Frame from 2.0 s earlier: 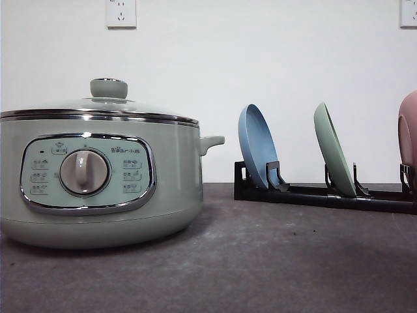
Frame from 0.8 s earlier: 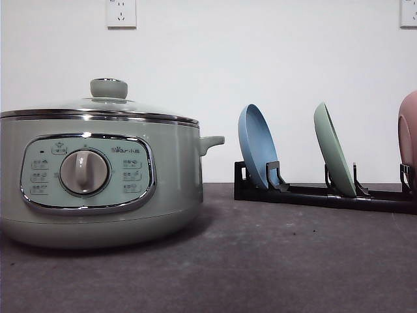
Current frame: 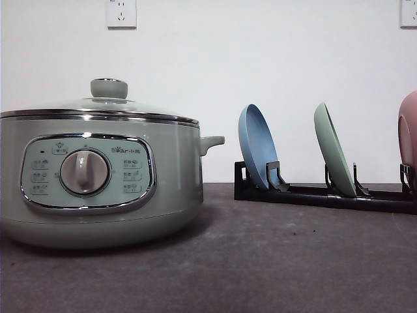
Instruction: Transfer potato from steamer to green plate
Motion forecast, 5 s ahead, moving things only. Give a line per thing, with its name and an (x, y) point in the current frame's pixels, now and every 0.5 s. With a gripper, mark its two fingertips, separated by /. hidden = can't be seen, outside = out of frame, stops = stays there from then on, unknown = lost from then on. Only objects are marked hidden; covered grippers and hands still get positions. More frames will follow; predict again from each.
green plate: (335, 150) (335, 150) (335, 150) (335, 150) (335, 150) (335, 150) (334, 150) (328, 87) (328, 105) (329, 122) (329, 146)
robot's right gripper: outside outside outside (319, 9)/(345, 25) (303, 82)/(327, 92) (305, 119)/(315, 122) (309, 119)/(309, 119) (302, 49)/(302, 49) outside (294, 46)/(294, 46) (299, 151)/(299, 151)

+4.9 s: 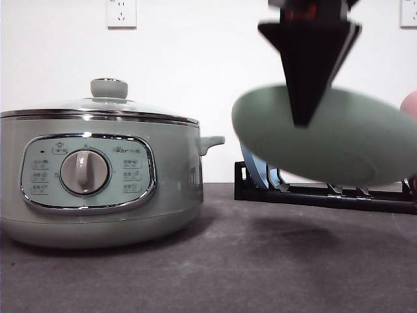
green plate: (329, 136) (328, 188) (326, 240) (326, 247) stops
robot's left gripper: outside outside outside outside outside outside outside (84, 12)/outside (120, 88)/(150, 78) (126, 119)/(157, 113) (131, 120)/(151, 116)
robot's right gripper: (292, 129)/(292, 129) (300, 214)/(300, 214) (286, 278)/(298, 255) (268, 235)/(284, 218) outside/(217, 17) outside outside stops

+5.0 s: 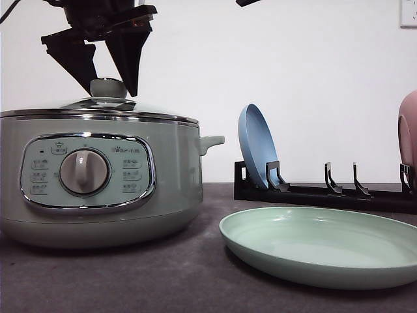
glass steamer lid: (100, 108) (100, 108) (65, 81) (30, 54) (14, 45) (10, 47) (6, 50) stops
robot's left gripper: (131, 120)/(151, 116) (137, 119)/(138, 118) (136, 113)/(136, 113) (81, 53)/(81, 53) outside stops
robot's right gripper: outside outside outside outside outside outside/(214, 2) (116, 17)/(141, 42) (82, 109)/(114, 119) (73, 148)/(106, 153) (71, 172)/(103, 174) (87, 175)/(93, 175)

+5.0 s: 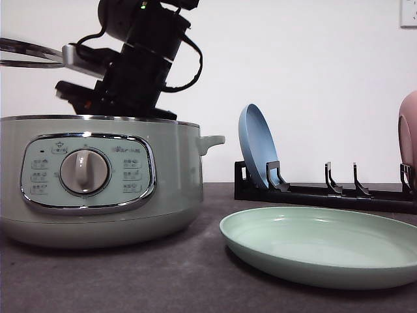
glass steamer lid: (5, 50) (8, 47) (11, 44) (16, 41) (25, 38) (36, 35) (49, 32) (66, 39) (83, 69) (99, 99) (100, 101)
orange-brown potato: hidden hidden (306, 29) (324, 97) (332, 177) (325, 212) (320, 225) stops
robot's left gripper: outside outside (13, 45)/(13, 45) (37, 43)/(37, 43) (51, 41)/(51, 41) (66, 39)/(66, 39) (84, 35)/(84, 35) (105, 43)/(105, 43) (129, 84)/(129, 84) (136, 103)/(136, 103) (138, 116)/(138, 116)
robot's right gripper: (87, 175)/(93, 175) (132, 51)/(135, 53) (239, 10)/(241, 12) (300, 87)/(302, 88) (320, 174)/(324, 175) (299, 209)/(317, 216) (286, 204)/(333, 220) (277, 95)/(318, 117) (298, 7)/(336, 36) (305, 6)/(344, 34) (306, 9)/(346, 35)

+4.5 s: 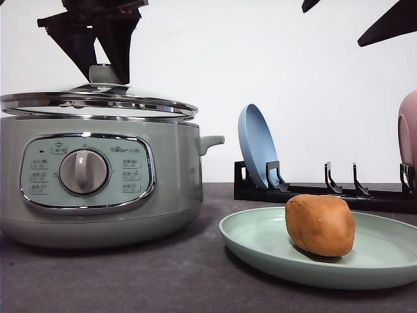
glass steamer lid: (99, 99) (100, 101) (101, 104) (101, 106) stops
robot's left gripper: (136, 103)/(136, 103) (138, 116)/(138, 116) (138, 116)/(138, 116) (129, 115)/(151, 111) (124, 81)/(146, 76) outside outside outside outside outside outside
robot's right gripper: (305, 6)/(344, 34) (306, 9)/(346, 35) (306, 9)/(346, 35) (306, 9)/(346, 35) (303, 9)/(342, 37) outside/(325, 47) (307, 14)/(328, 48) (318, 32)/(318, 32) stops

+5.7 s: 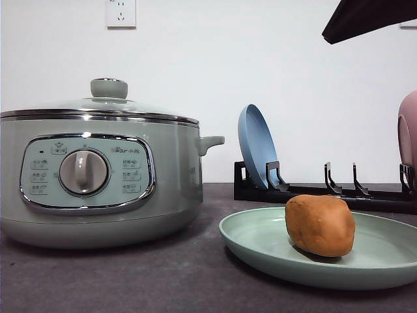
robot's right gripper: (318, 32)/(318, 32) (318, 32)/(318, 32) (318, 32)/(318, 32) (318, 32)/(318, 32) outside outside outside outside stops

